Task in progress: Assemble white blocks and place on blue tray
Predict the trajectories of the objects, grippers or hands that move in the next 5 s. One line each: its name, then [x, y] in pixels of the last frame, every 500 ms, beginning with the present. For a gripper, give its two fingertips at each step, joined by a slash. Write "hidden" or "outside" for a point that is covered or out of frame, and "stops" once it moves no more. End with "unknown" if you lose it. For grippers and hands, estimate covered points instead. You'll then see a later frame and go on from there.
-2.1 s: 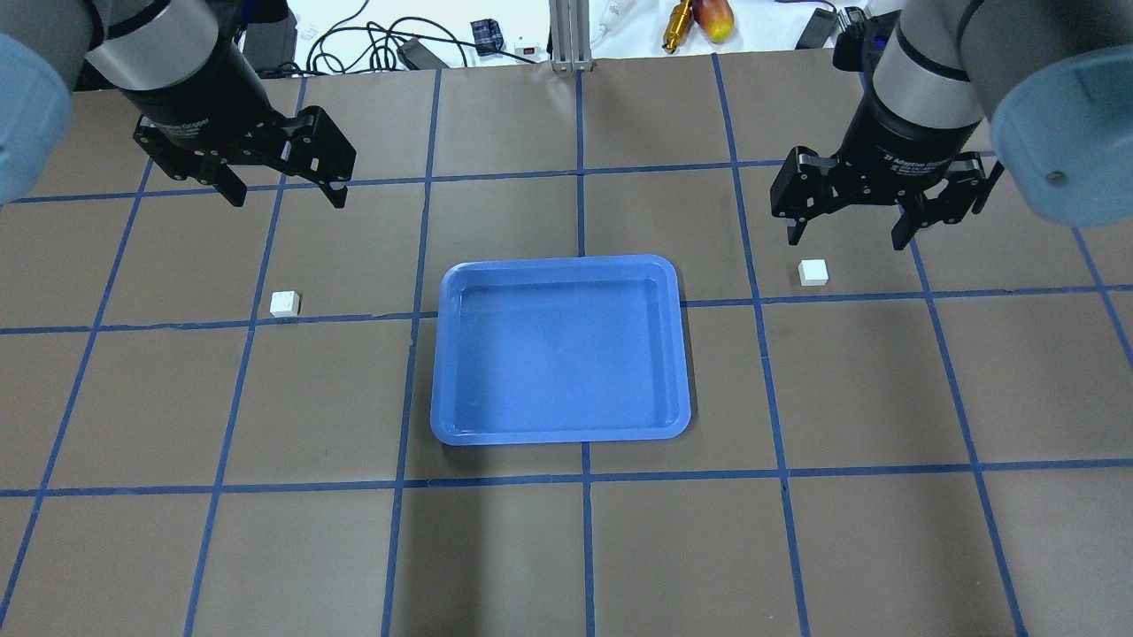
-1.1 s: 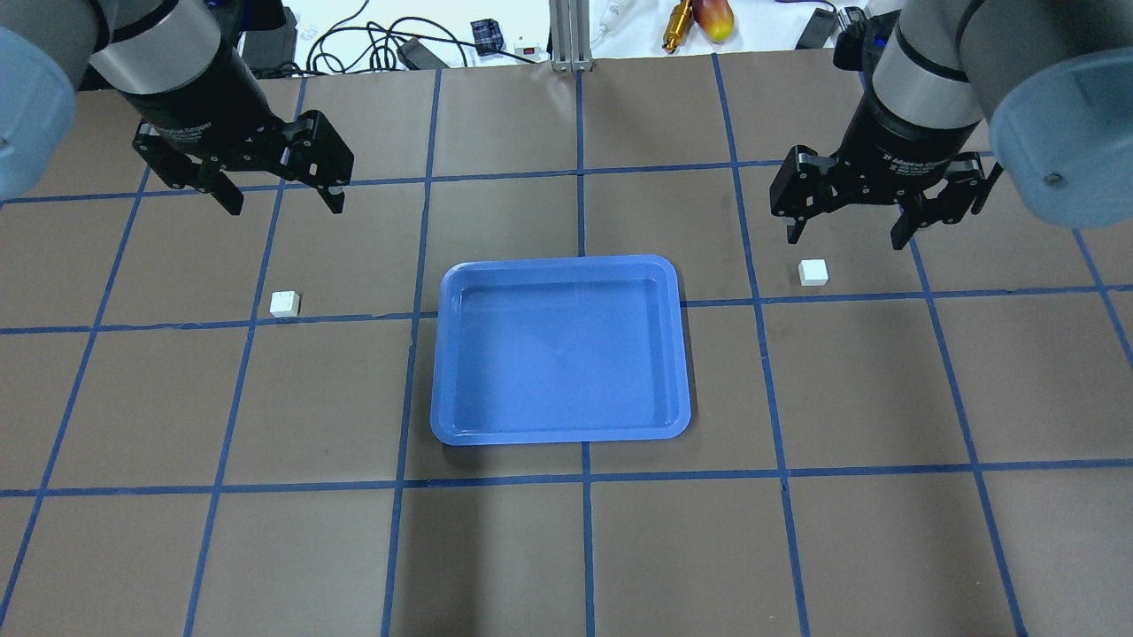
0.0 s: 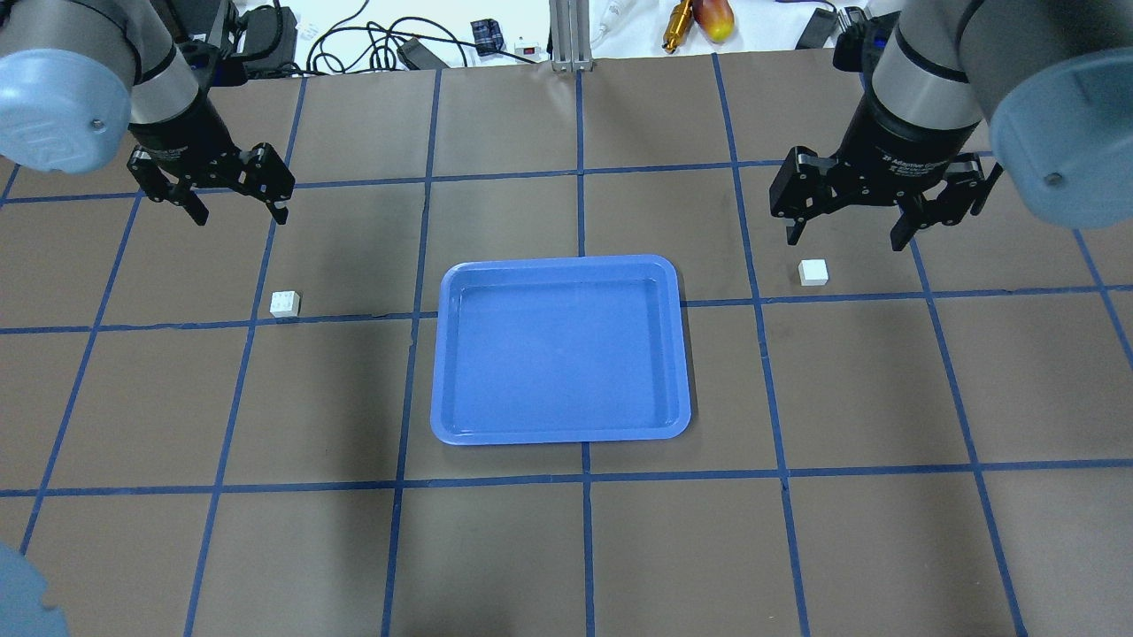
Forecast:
small white block: [285, 304] [285, 304] [285, 304] [285, 304] [285, 304] [285, 304] [285, 304] [302, 301] [320, 298] [398, 308] [485, 328]
robot's left gripper: [209, 221]/[282, 220] [222, 244]/[286, 245] [233, 276]/[293, 278] [241, 299]/[299, 300] [250, 311]/[307, 310] [259, 312]/[304, 310] [267, 309]/[305, 307] [278, 308]/[299, 306] [305, 301]/[327, 301] [403, 308]/[427, 306] [496, 336]/[521, 334]
robot's right gripper: [793, 238]/[889, 244] [794, 237]/[889, 243] [795, 237]/[891, 242] [821, 238]/[912, 234] [858, 225]/[934, 202] [884, 231]/[932, 187] [921, 250]/[939, 198] [928, 266]/[930, 217] [908, 264]/[900, 213] [871, 262]/[860, 211] [847, 274]/[836, 226]

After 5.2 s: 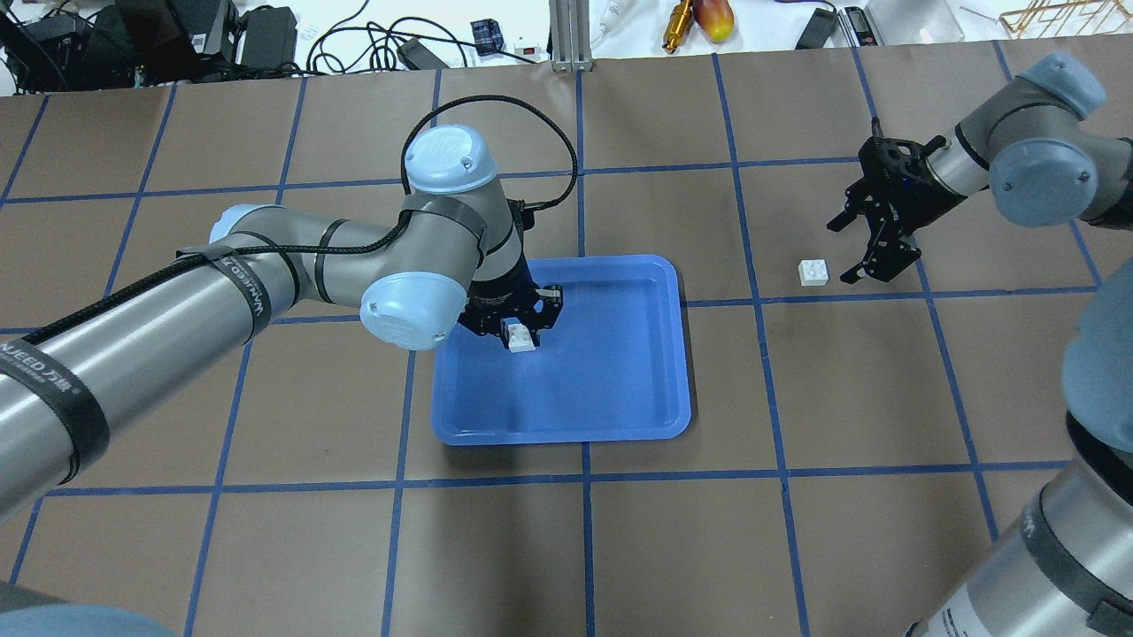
small white block: [521, 336] [537, 343] [547, 347] stops
small white block: [813, 273] [813, 273] [813, 273] [813, 273] [813, 273] [813, 273] [816, 272] [805, 262] [767, 247] [684, 263] [642, 290]
robot's left gripper: [510, 342]/[535, 340] [533, 351]/[557, 347] [536, 353]/[560, 350] [526, 358]/[572, 351] [516, 336]/[569, 328] [476, 315]/[535, 304] [472, 311]/[530, 300] [477, 321]/[526, 311] [499, 335]/[516, 331] [515, 340]/[525, 338] [522, 347]/[531, 345]
robot's right gripper: [843, 279]/[831, 231] [826, 303]/[813, 255] [823, 299]/[811, 253] [821, 295]/[811, 254] [819, 293]/[811, 260] [819, 292]/[811, 262] [819, 287]/[814, 268] [821, 274]/[816, 254] [771, 260]/[767, 239] [685, 274]/[680, 252] [639, 306]/[636, 283]

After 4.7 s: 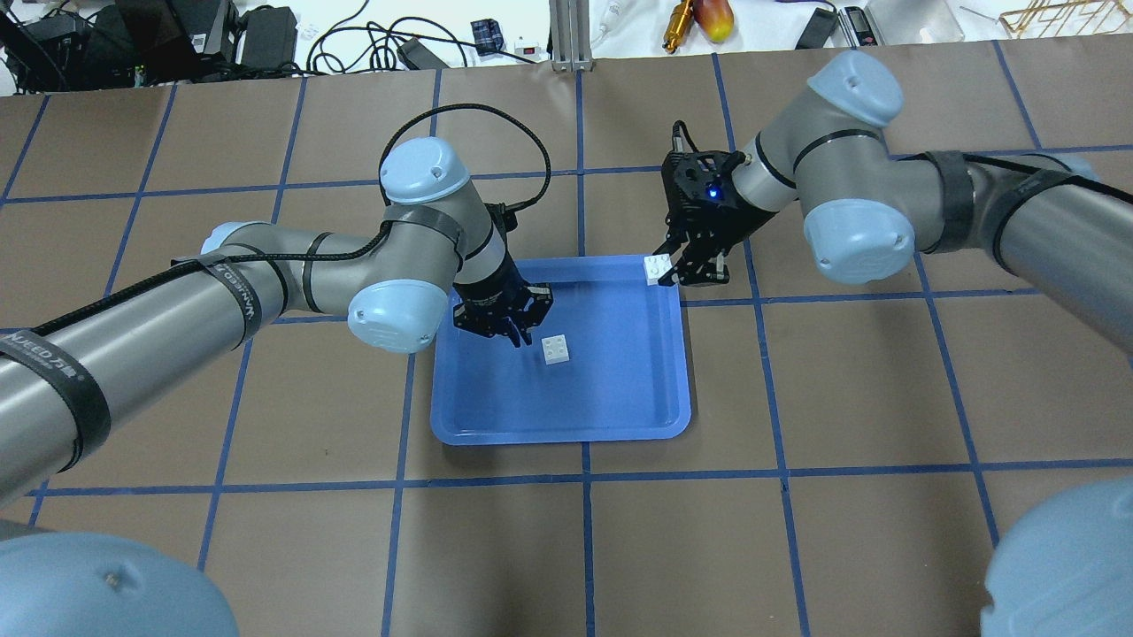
small white block: [659, 269] [634, 300] [627, 311] [613, 329] [604, 340] [601, 340] [598, 341] [589, 344] stops
robot's right gripper: [661, 283]/[657, 261] [636, 314]/[634, 291] [614, 330]/[615, 306] [607, 348]/[608, 325] [605, 353]/[605, 330] [602, 352]/[603, 330] [596, 354]/[597, 331] [589, 356]/[590, 334] [584, 361]/[584, 338] [580, 369]/[580, 332] [580, 370]/[581, 328]

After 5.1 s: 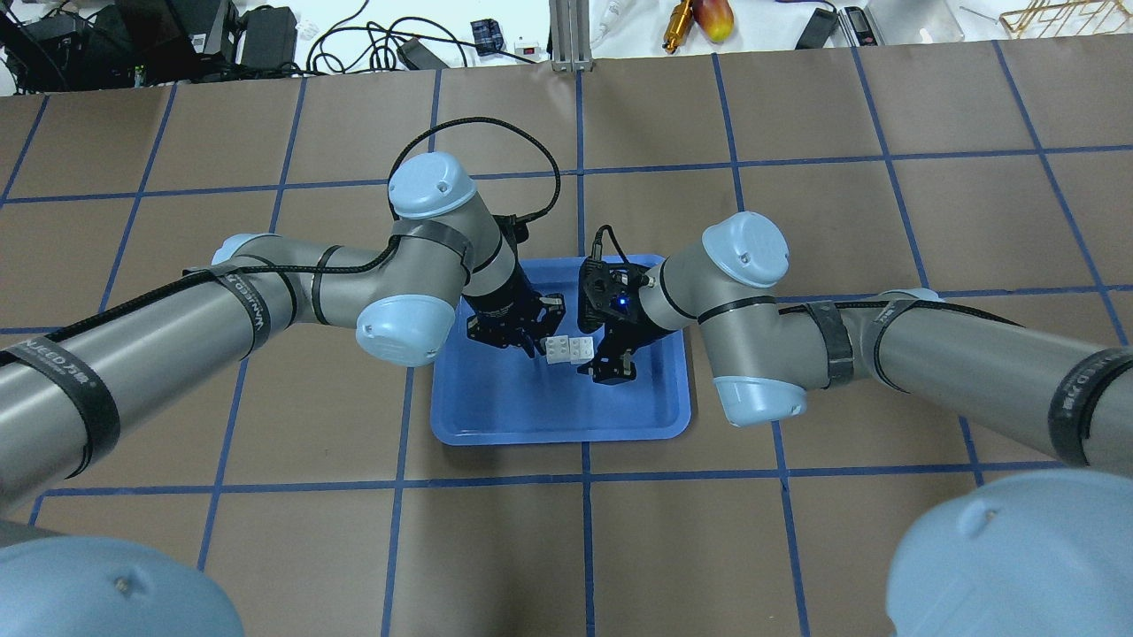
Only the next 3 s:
robot's left gripper: [534, 352]/[543, 349] [535, 352]/[544, 350] [534, 342]/[543, 340] [504, 296]/[518, 293] [385, 236]/[405, 235] [303, 195]/[356, 194] [259, 171]/[348, 170]
robot's right gripper: [581, 368]/[582, 325] [593, 347]/[610, 292] [650, 314]/[679, 265] [726, 247]/[783, 222] [790, 233]/[873, 225] [803, 233]/[897, 243] [812, 240]/[910, 253]

